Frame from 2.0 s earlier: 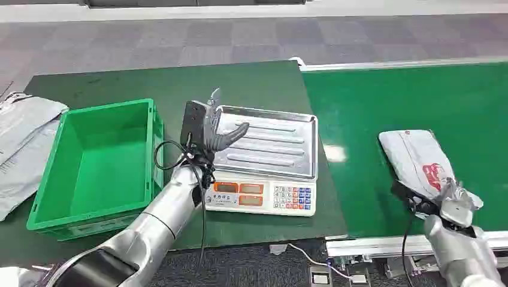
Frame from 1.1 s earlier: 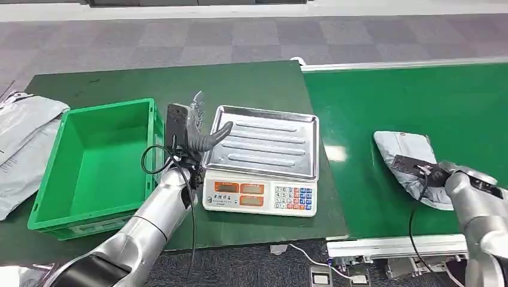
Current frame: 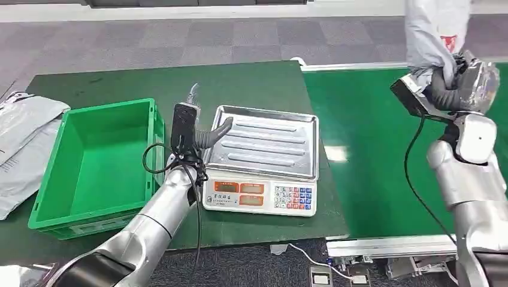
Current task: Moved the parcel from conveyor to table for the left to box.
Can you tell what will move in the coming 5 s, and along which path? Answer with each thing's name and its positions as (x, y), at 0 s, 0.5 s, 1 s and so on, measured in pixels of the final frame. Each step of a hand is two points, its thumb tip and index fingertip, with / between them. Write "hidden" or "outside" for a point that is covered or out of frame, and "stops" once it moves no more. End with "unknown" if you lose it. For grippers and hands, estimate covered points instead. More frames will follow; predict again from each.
white parcel with red print: (437, 32) (325, 86) (276, 116) (241, 147) (241, 151) (242, 155) (243, 158) (240, 161) (239, 163) (238, 168) (238, 169)
crumpled white parcel with red print: hidden hidden hidden hidden (506, 147) (504, 154) (501, 160) (498, 162) (494, 164) (492, 168) (490, 172)
left robot hand: (232, 118)/(197, 84) (233, 117)/(198, 82) (236, 116)/(202, 79) (243, 117)/(210, 78) (243, 115)/(210, 76) (236, 113)/(207, 70) (232, 124)/(216, 92) (228, 148)/(221, 118) (226, 153)/(220, 122) (219, 157)/(215, 135) (216, 159)/(210, 144)
right robot hand: (436, 70)/(456, 56) (340, 111)/(355, 95) (295, 141)/(304, 122) (260, 184)/(266, 162) (249, 179)/(251, 124) (286, 131)/(314, 77) (328, 82)/(374, 34) (336, 68)/(382, 23) (333, 64)/(377, 16) (330, 66)/(373, 19) (327, 69)/(367, 25)

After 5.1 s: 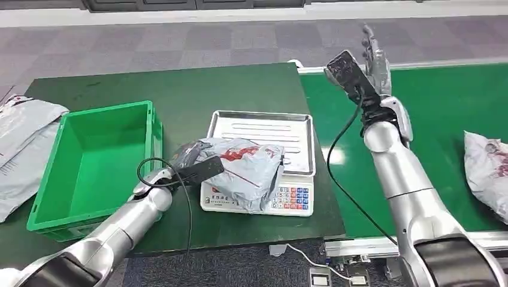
white parcel with red print: (239, 169) (229, 152) (193, 104) (179, 104) (128, 111) (102, 116) (96, 120) (95, 125) stops
crumpled white parcel with red print: (489, 173) (487, 177) (485, 180) (482, 183) (479, 184) (475, 186) (470, 187) (466, 189) (460, 189) (454, 189) (448, 190)
left robot hand: (216, 159)/(210, 144) (202, 144)/(194, 129) (167, 106)/(150, 91) (160, 107)/(139, 91) (128, 112)/(97, 97) (103, 115)/(66, 104) (96, 121)/(55, 106) (94, 127)/(48, 107) (86, 105)/(40, 76) (107, 88)/(58, 51) (138, 78)/(91, 45)
right robot hand: (326, 70)/(366, 26) (320, 92)/(350, 56) (314, 97)/(343, 62) (312, 98)/(341, 63) (311, 103)/(336, 71) (325, 105)/(346, 80) (329, 106)/(348, 83) (331, 107)/(348, 84) (346, 122)/(369, 98) (371, 137)/(399, 109) (387, 147)/(417, 121)

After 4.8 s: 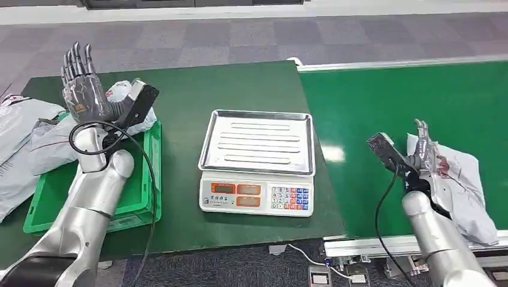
crumpled white parcel with red print: (450, 189) (444, 190) (439, 192) (433, 194) (423, 196) (407, 193) (400, 171) (393, 149) (372, 107) (334, 92) (275, 125)
left robot hand: (137, 81)/(88, 44) (152, 85)/(111, 53) (206, 121)/(181, 89) (208, 138)/(183, 100) (207, 142)/(182, 105) (201, 152)/(176, 117) (197, 147)/(168, 111) (194, 142)/(160, 106) (199, 133)/(165, 98) (203, 125)/(168, 91) (201, 120)/(165, 86)
right robot hand: (387, 146)/(417, 120) (393, 151)/(422, 128) (415, 170)/(443, 153) (429, 200)/(448, 182) (418, 205)/(436, 186) (401, 199)/(414, 186) (398, 173)/(414, 160) (395, 147)/(413, 134) (378, 102)/(395, 85) (340, 82)/(354, 63) (275, 107)/(284, 90)

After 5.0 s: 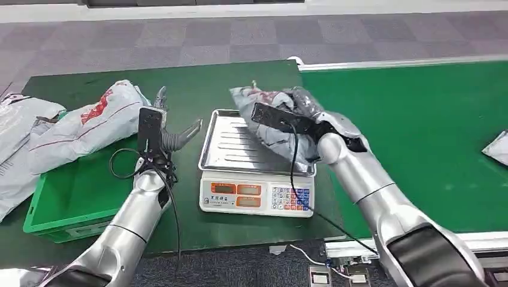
crumpled white parcel with red print: (275, 125) (268, 138) (265, 143) (266, 143) (268, 146) (270, 151) (273, 156) (277, 158) (277, 157) (277, 152) (277, 147)
long white parcel with red print: (498, 148) (496, 149) (493, 150) (491, 152) (489, 154) (487, 156) (485, 158) (483, 161) (481, 164) (479, 166) (477, 169)
left robot hand: (201, 120)/(165, 86) (199, 123)/(163, 89) (203, 121)/(169, 87) (212, 117)/(179, 80) (230, 129)/(206, 93) (254, 153)/(244, 120) (277, 176)/(282, 146) (284, 192)/(294, 165) (284, 193)/(294, 167) (285, 183)/(293, 156) (285, 171)/(293, 143)
right robot hand: (275, 107)/(284, 90) (267, 130)/(273, 115) (262, 136)/(270, 113) (259, 129)/(274, 92) (289, 120)/(315, 80) (340, 108)/(381, 73) (391, 96)/(446, 66) (403, 94)/(464, 61) (399, 91)/(462, 51) (396, 88)/(459, 46) (393, 85)/(456, 42)

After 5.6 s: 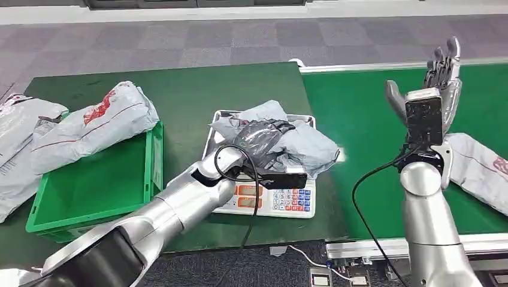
crumpled white parcel with red print: (278, 140) (278, 140) (235, 115) (173, 109) (171, 109) (145, 109) (171, 116) (197, 123) (212, 128) stops
long white parcel with red print: (474, 172) (471, 174) (465, 176) (463, 180) (458, 182) (450, 182) (444, 182) (438, 182) (433, 183) (427, 183) (421, 183)
left robot hand: (286, 157)/(292, 126) (286, 157)/(292, 126) (231, 119)/(221, 85) (141, 74)/(131, 44) (134, 72)/(125, 44) (91, 78)/(77, 51) (57, 79)/(47, 63) (22, 79)/(18, 76) (50, 88)/(43, 81) (170, 109)/(149, 75) (234, 128)/(220, 98)
right robot hand: (390, 81)/(453, 37) (389, 81)/(453, 37) (386, 90)/(444, 49) (379, 98)/(433, 61) (378, 99)/(431, 61) (380, 109)/(432, 72) (387, 117)/(439, 79) (393, 125)/(446, 87) (394, 125)/(448, 86) (388, 112)/(440, 73) (384, 106)/(436, 67)

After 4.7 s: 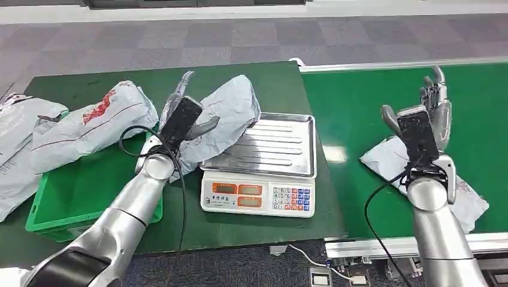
crumpled white parcel with red print: (212, 128) (215, 128) (217, 135) (218, 140) (216, 139) stops
long white parcel with red print: (425, 183) (418, 183) (412, 183) (405, 183) (398, 183) (392, 183) (387, 184) (381, 185) (376, 186) (370, 186) (366, 187)
left robot hand: (218, 118)/(192, 72) (245, 134)/(239, 116) (257, 155)/(256, 140) (267, 170)/(269, 157) (266, 162)/(266, 145) (264, 154)/(263, 135) (270, 145)/(266, 116) (273, 131)/(266, 91) (255, 122)/(241, 89) (237, 113)/(216, 88) (223, 105)/(196, 86)
right robot hand: (385, 106)/(437, 67) (383, 105)/(435, 67) (379, 102)/(431, 64) (376, 100)/(427, 61) (372, 99)/(423, 59) (369, 99)/(419, 58) (367, 100)/(419, 59) (367, 100)/(420, 60) (367, 95)/(418, 56) (367, 90)/(416, 52) (367, 86)/(415, 49)

